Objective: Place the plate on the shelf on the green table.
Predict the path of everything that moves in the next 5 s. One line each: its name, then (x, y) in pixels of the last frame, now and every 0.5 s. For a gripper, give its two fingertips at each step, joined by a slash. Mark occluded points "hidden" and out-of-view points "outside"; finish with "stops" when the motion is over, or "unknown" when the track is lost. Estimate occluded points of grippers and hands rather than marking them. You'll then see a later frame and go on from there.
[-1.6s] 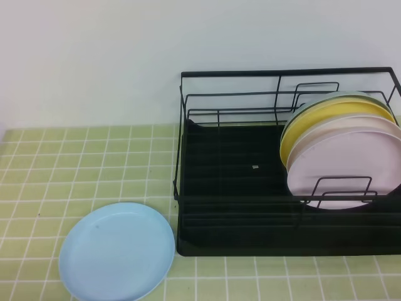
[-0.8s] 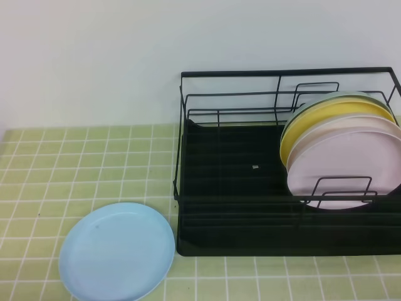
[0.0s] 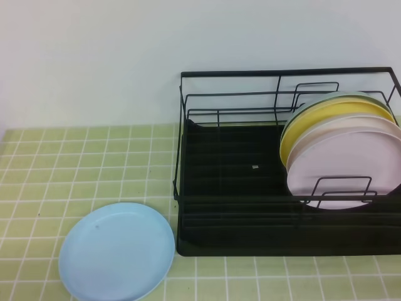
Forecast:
light blue plate: (117, 252) (117, 252) (117, 252) (117, 252) (117, 252) (117, 252) (117, 252) (118, 252) (120, 251) (106, 220) (138, 189)
left gripper: outside outside outside (33, 262)/(30, 290) (55, 249)/(44, 271) (76, 232)/(58, 252) (78, 225)/(64, 251) (86, 224)/(73, 250) (90, 223)/(75, 250) (71, 194)/(57, 212) (85, 172)/(75, 185)

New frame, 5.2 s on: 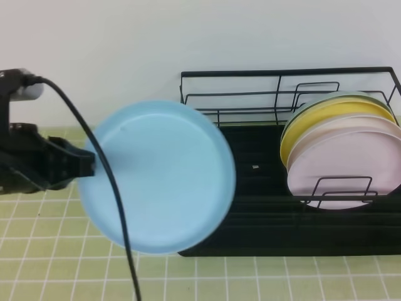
light blue plate: (156, 177) (245, 210) (282, 221) (283, 209) (330, 174) (366, 145) (358, 147) (350, 166) (347, 177) (347, 174) (347, 173)
left gripper: (94, 164)/(85, 174) (171, 178)/(162, 196) (202, 185)/(192, 206) (215, 169)/(199, 206) (223, 178)/(202, 217) (226, 185)/(200, 228) (212, 187)/(185, 237) (204, 176)/(180, 226) (204, 176)/(180, 226) (203, 181)/(178, 229) (201, 188)/(176, 234)
right gripper: outside outside (362, 216)/(375, 204) (334, 212)/(345, 210) outside outside (388, 129)/(395, 117) (374, 147)/(379, 132) (366, 156)/(372, 142) (366, 146)/(373, 127) (367, 138)/(373, 116)

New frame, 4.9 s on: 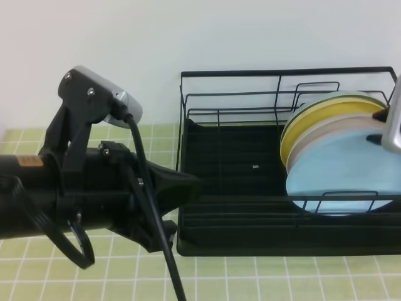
light blue plate: (348, 172) (345, 177) (343, 181) stops
left gripper: (202, 185)/(177, 231) (197, 201)/(172, 246) (192, 218)/(167, 261) (173, 246)/(147, 291) (110, 243)/(85, 300) (118, 258)/(94, 300) (53, 241)/(35, 289) (13, 231)/(0, 282) outside outside outside

